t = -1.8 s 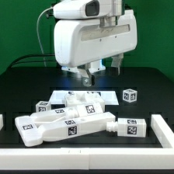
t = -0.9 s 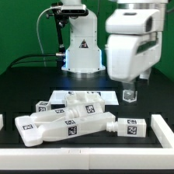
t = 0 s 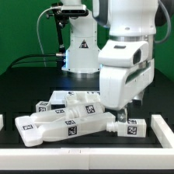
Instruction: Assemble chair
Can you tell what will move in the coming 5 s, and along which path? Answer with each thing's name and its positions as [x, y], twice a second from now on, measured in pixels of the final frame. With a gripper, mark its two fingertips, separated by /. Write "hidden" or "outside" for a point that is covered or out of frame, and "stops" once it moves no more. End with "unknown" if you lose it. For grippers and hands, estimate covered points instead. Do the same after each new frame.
white chair leg: [128, 128] [134, 125] [140, 122] [140, 111] [131, 94] [130, 96] [130, 100] [135, 108] [138, 111] stops
gripper: [125, 120]/[136, 109] [126, 136]/[136, 124] [128, 132]/[133, 126] [133, 105]/[139, 101] [124, 98]/[132, 95] [125, 100]/[135, 97] [123, 101]/[133, 99] [132, 111]/[142, 109] [127, 113]/[146, 109] [111, 95]/[132, 88] [108, 96]/[128, 89]

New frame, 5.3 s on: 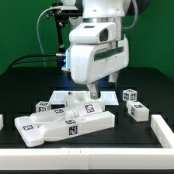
white chair leg: [85, 110] [85, 110] [86, 111] [87, 112] [88, 113] [88, 111] [87, 106] [78, 92] [74, 93] [70, 95] [84, 95]
white chair backrest: [63, 125] [63, 125] [63, 125] [63, 125] [64, 126] [62, 122] [61, 117] stops
white cube nut: [43, 108] [43, 108] [43, 108] [43, 108] [43, 108] [48, 103] [54, 95] stops
gripper: [97, 98]/[111, 90] [95, 100]/[108, 92] [94, 105]/[97, 96] [84, 111]/[87, 101] [84, 118]/[87, 107] [85, 115]/[86, 110] [84, 102]/[85, 97] [69, 88]/[72, 84] [64, 89]/[68, 85] [55, 90]/[64, 87] [71, 89]/[82, 88]

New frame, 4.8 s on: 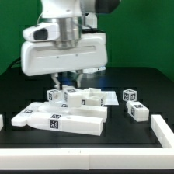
white chair leg: [72, 97] [103, 93] [113, 93] [116, 98] [114, 103] stops
gripper: [56, 90]/[66, 88] [95, 87]/[106, 86] [106, 86]/[116, 86] [109, 94]/[119, 93] [107, 97]/[117, 96] [97, 87]/[120, 86] [81, 92]/[104, 84] [80, 95]/[101, 87] [73, 99]/[86, 89] [72, 109]/[82, 101] [67, 116]/[78, 106]

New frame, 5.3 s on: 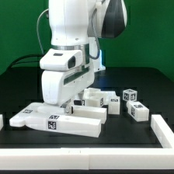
white chair backrest: [59, 119] [49, 118] [43, 118] [41, 118] [36, 120] stops
white chair seat: [86, 99] [86, 99] [87, 99] [87, 99] [88, 99] [88, 99] [88, 99] [88, 99] [88, 99] [88, 99] [90, 99]
gripper: [69, 114]/[77, 108] [61, 115]/[68, 111] [53, 115]/[64, 113] [50, 116]/[61, 115] [44, 119]/[56, 118] [43, 103]/[69, 101] [51, 93]/[76, 92] [57, 87]/[79, 88] [63, 90]/[84, 92] [71, 94]/[90, 96] [77, 95]/[85, 96]

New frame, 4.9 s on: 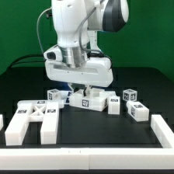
white chair seat: [90, 100] [89, 98] [87, 92] [98, 95] [99, 97] [106, 104] [118, 115] [130, 127] [141, 138] stops
gripper: [75, 94]/[87, 96] [74, 93]/[75, 93] [71, 86]/[72, 86] [81, 91]/[82, 91] [80, 95]/[81, 95] [83, 101]/[84, 101] [89, 117]/[90, 116] [91, 122]/[92, 122] [112, 139]/[113, 139] [112, 139]/[115, 139] [108, 123]/[134, 122]

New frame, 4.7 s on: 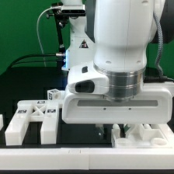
white chair leg: hidden hidden [138, 111] [138, 111] [138, 111] [139, 111] [136, 105] [134, 86] [140, 81] [146, 87] [156, 95]
gripper: [108, 139]/[119, 139] [117, 107]/[146, 107] [120, 102]/[148, 103] [130, 104]/[156, 103] [135, 107]/[159, 106] [131, 111]/[155, 111] [136, 110]/[147, 110] [125, 78]/[137, 78] [130, 82]/[143, 81] [137, 86]/[152, 85] [148, 93]/[163, 91]

